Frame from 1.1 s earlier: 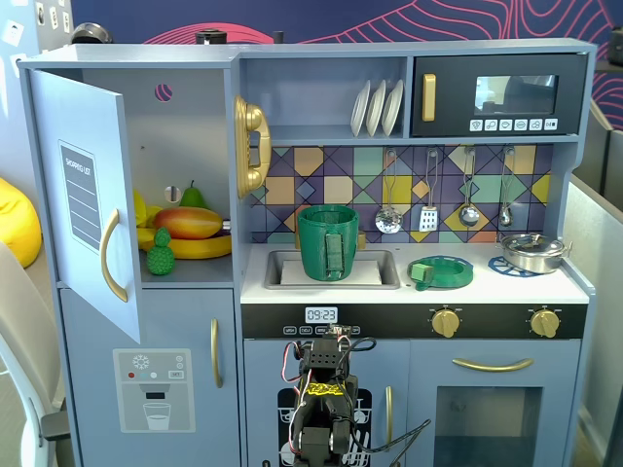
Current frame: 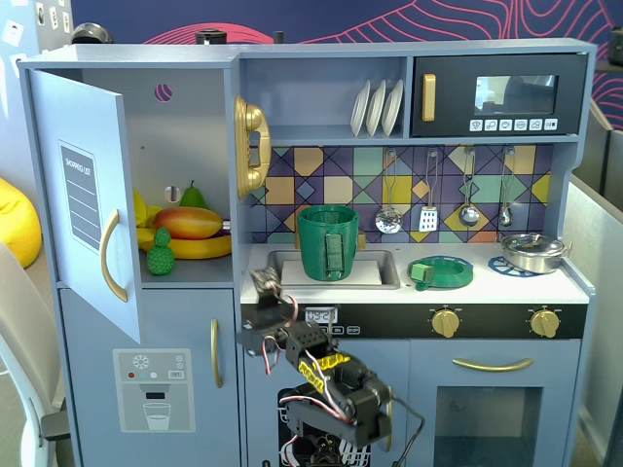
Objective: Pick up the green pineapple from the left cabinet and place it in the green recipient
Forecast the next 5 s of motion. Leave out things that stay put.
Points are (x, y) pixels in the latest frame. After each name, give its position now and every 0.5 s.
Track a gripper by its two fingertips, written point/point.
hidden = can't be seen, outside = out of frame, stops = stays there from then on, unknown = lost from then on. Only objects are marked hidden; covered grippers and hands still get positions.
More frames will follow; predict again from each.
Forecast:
green toy pineapple: (161, 253) (161, 253) (161, 253) (161, 253) (161, 253) (161, 253) (161, 253) (164, 252) (189, 243) (227, 230) (265, 218)
gripper: (236, 317)/(236, 317) (198, 273)/(199, 280) (195, 249)/(196, 281) (176, 240)/(178, 271) (174, 239)/(177, 269) (171, 236)/(175, 266) (167, 237)/(171, 266) (162, 233)/(166, 257) (159, 237)/(162, 244) (174, 227)/(178, 235) (260, 200)/(263, 208)

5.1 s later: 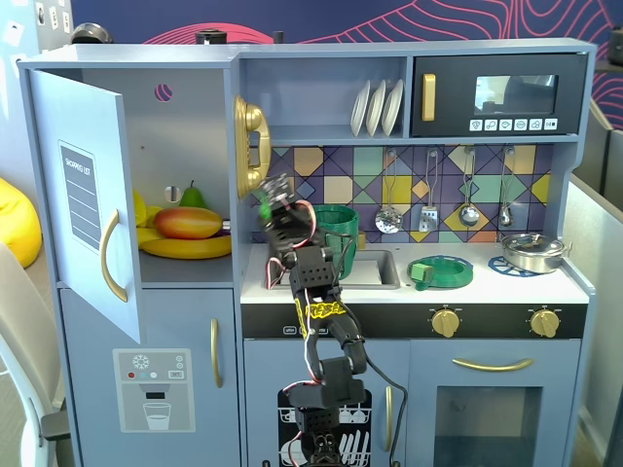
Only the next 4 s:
gripper: (278, 190)/(281, 198) (328, 169)/(329, 177) (323, 180)/(324, 191) (329, 181)/(329, 209) (327, 240)/(328, 269) (335, 310)/(333, 340) (334, 373)/(331, 397) (333, 419)/(329, 439) (333, 422)/(330, 441)

